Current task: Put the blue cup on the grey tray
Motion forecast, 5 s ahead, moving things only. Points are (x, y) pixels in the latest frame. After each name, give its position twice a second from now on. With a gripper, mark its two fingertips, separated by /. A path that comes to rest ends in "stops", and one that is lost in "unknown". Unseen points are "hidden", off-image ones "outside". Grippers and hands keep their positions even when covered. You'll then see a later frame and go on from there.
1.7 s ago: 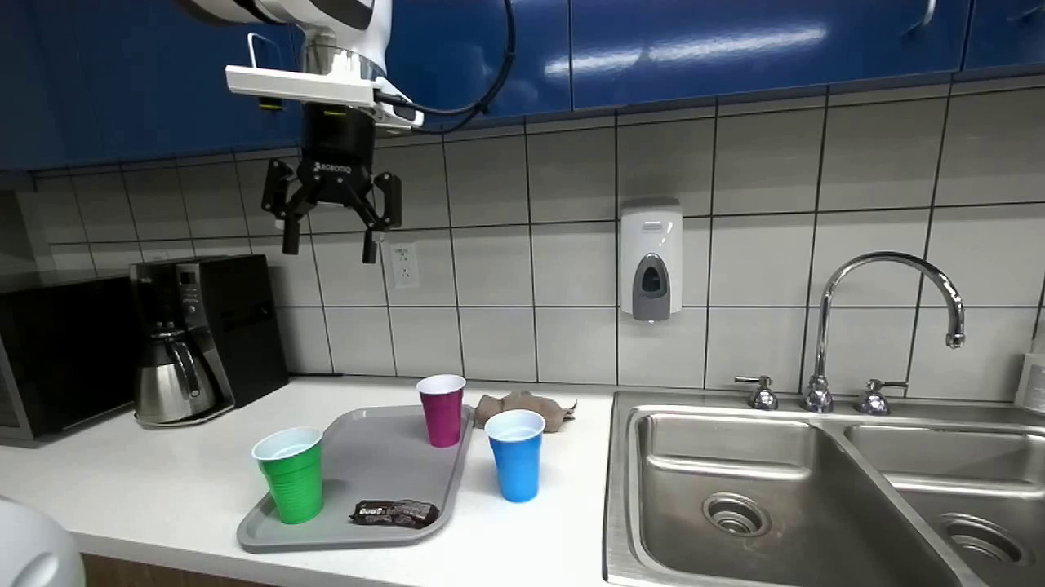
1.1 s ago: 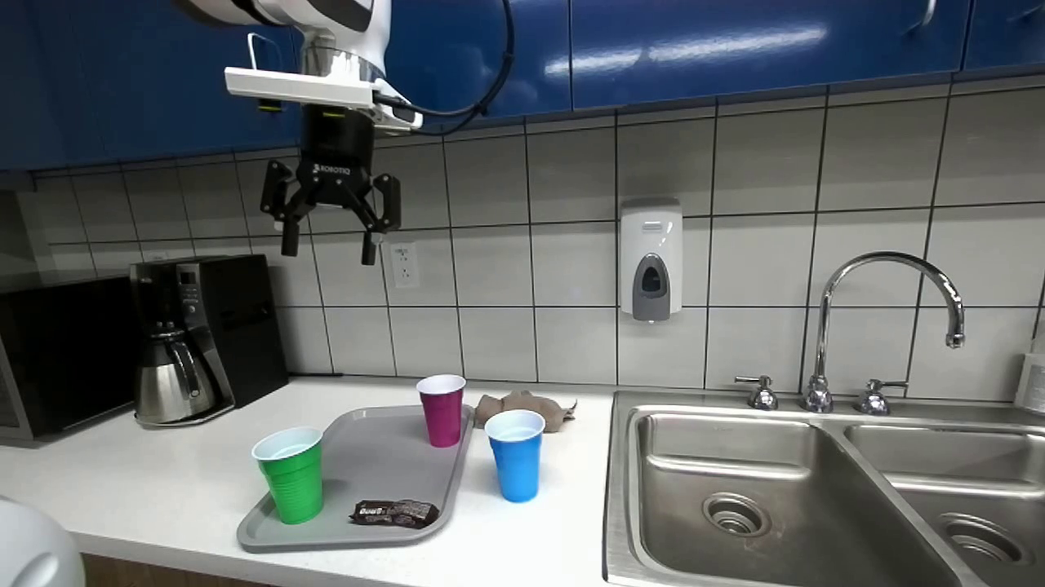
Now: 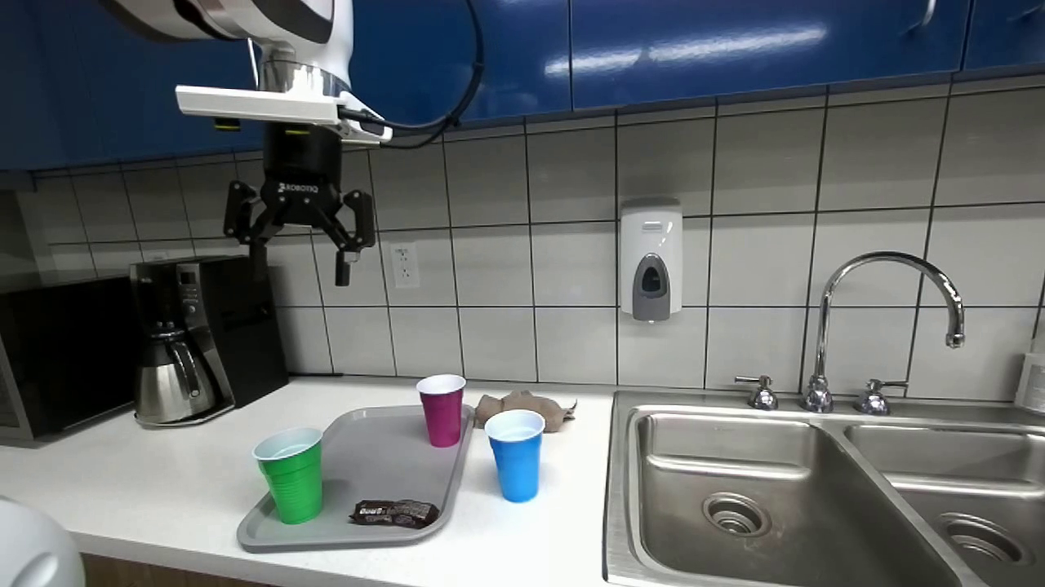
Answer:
gripper: (344, 285)/(264, 281) (338, 323)/(257, 320) (344, 360)/(264, 359) (362, 383)/(288, 383) (377, 398)/(308, 399) (400, 407)/(337, 407) (430, 406)/(372, 404) (454, 398)/(402, 396) (474, 390)/(426, 387) (495, 390)/(450, 386) (500, 405)/(457, 401)

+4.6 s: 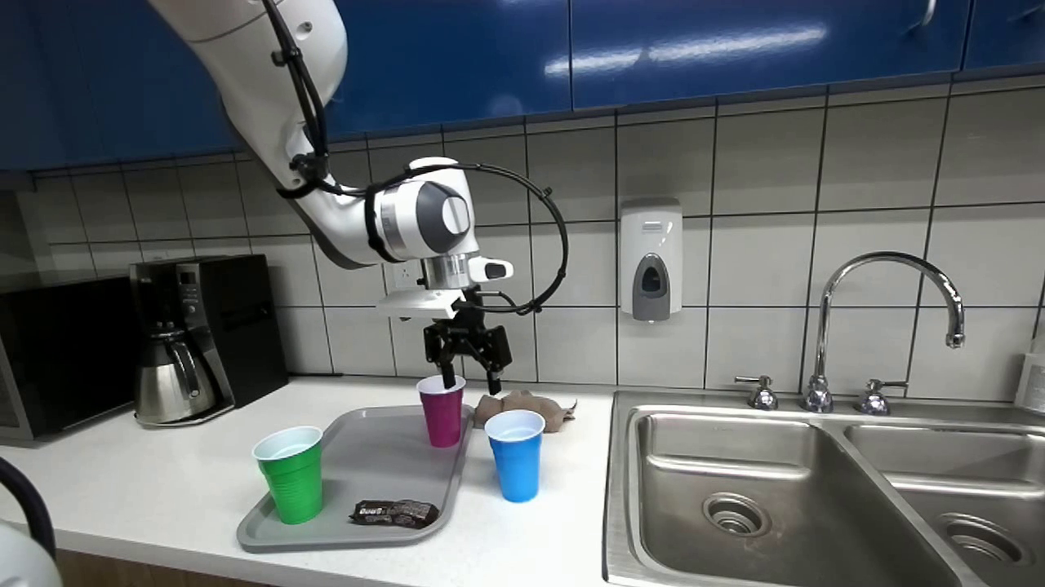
blue plastic cup: (516, 453) (516, 453) (516, 453) (516, 453) (516, 453) (513, 454) (509, 455) (504, 441) (491, 418) (471, 407) (448, 404)
gripper: (496, 393)/(452, 389) (502, 407)/(458, 403) (508, 425)/(464, 420) (509, 440)/(465, 435) (502, 451)/(477, 449) (491, 452)/(490, 452) (491, 449)/(491, 449) (486, 439)/(485, 439) (474, 412)/(473, 412) (455, 398)/(454, 398) (431, 397)/(430, 397)

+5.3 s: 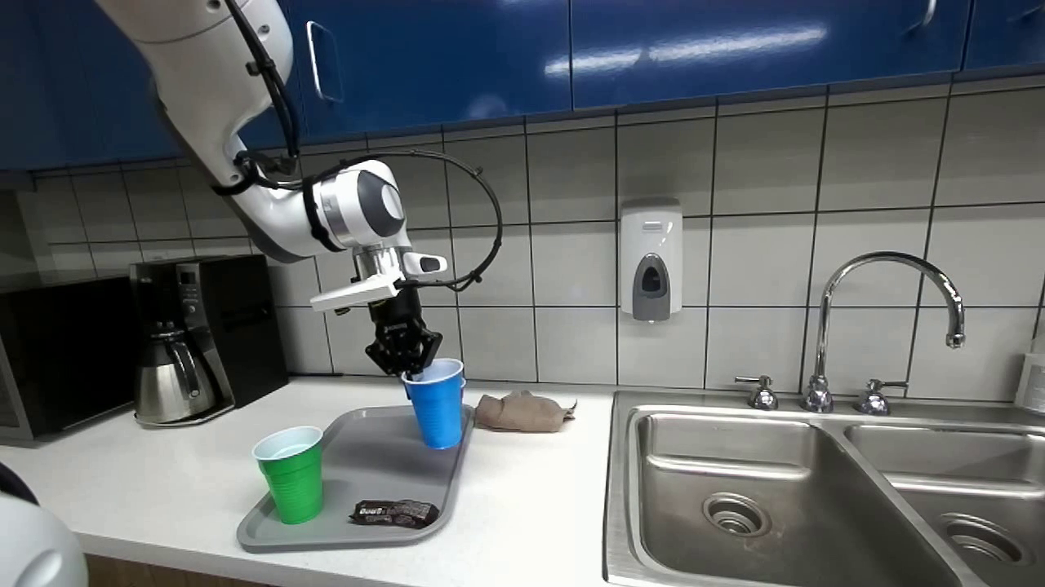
blue plastic cup: (436, 403) (415, 414) (400, 429) (401, 430) (403, 435) (405, 441) stops
gripper: (417, 398)/(416, 398) (394, 411)/(393, 411) (381, 422)/(380, 422) (383, 425)/(381, 426) (387, 430)/(386, 431) (390, 436)/(389, 437) (398, 437)/(383, 439) (413, 430)/(367, 437) (414, 428)/(362, 435) (409, 414)/(356, 419) (407, 393)/(354, 397)

